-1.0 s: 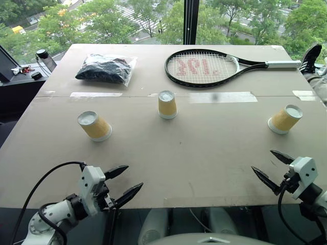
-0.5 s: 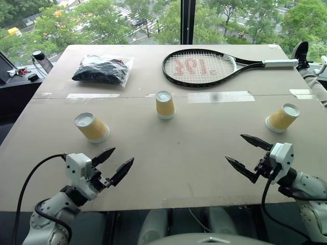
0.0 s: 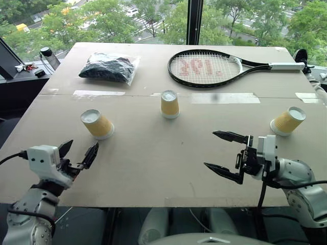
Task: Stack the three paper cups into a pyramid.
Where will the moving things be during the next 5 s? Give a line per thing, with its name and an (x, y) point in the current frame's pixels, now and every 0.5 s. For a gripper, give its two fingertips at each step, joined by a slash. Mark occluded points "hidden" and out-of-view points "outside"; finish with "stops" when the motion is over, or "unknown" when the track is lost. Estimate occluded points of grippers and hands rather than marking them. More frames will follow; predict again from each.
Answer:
yellow paper cup: (95, 127) (95, 127) (123, 126) (150, 125) (174, 125) (171, 127) stops
yellow paper cup: (285, 119) (285, 119) (285, 119) (285, 119) (285, 119) (285, 119) (285, 119) (285, 119) (271, 119) (217, 122) (199, 129)
left gripper: (73, 139)/(98, 142) (82, 117)/(104, 119) (114, 115)/(132, 120) (146, 114)/(159, 122) (174, 112)/(183, 122) (172, 117)/(182, 131) (158, 129)/(168, 149) (151, 136)/(160, 160) (145, 136)/(155, 158) (125, 142)/(135, 162) (115, 148)/(125, 169)
right gripper: (212, 132)/(204, 163) (219, 139)/(209, 168) (229, 144)/(216, 171) (240, 148)/(224, 174) (251, 153)/(232, 176) (252, 146)/(232, 168) (283, 128)/(263, 137) (298, 113)/(280, 115) (281, 111)/(267, 115) (225, 109)/(213, 122) (204, 116)/(196, 131)

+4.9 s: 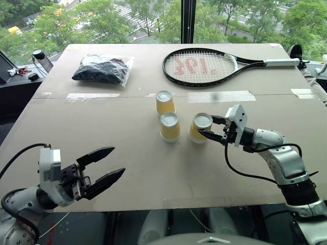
yellow paper cup: (200, 128) (195, 130) (190, 132) (192, 130) stops
yellow paper cup: (167, 105) (167, 105) (167, 105) (167, 105) (167, 105) (167, 105) (167, 105) (169, 101) (183, 92) (185, 100) (184, 106)
left gripper: (115, 148)/(125, 168) (113, 149)/(123, 170) (112, 150)/(121, 173) (107, 134)/(119, 151) (124, 104)/(138, 113) (149, 95)/(161, 103) (163, 95)/(171, 106) (166, 94)/(170, 100) (178, 81)/(183, 91) (183, 88)/(187, 100) (181, 94)/(185, 106)
right gripper: (205, 116)/(197, 130) (200, 118)/(191, 132) (194, 120)/(186, 134) (199, 113)/(189, 133) (217, 109)/(205, 134) (254, 119)/(238, 146) (268, 112)/(254, 144) (266, 112)/(253, 145) (265, 122)/(252, 154) (274, 132)/(259, 162) (278, 133)/(261, 163)

